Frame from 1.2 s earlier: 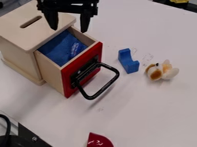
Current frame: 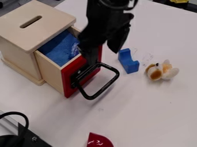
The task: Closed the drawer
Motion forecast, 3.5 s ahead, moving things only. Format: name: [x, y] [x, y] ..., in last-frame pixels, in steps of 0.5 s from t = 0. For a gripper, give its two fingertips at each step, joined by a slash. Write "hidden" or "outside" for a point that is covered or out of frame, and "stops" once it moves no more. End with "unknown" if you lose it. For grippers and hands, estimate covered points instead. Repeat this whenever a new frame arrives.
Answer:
red-fronted wooden drawer: [73, 62] [73, 62] [72, 62] [72, 61] [71, 59] [63, 56] [56, 53] [54, 52]
black robot gripper: [92, 66]/[115, 53] [98, 77]/[115, 61] [98, 81]/[112, 63] [92, 76]/[106, 57] [85, 70]/[99, 51] [69, 67]/[83, 48] [56, 63]/[70, 45] [53, 61]/[66, 44]

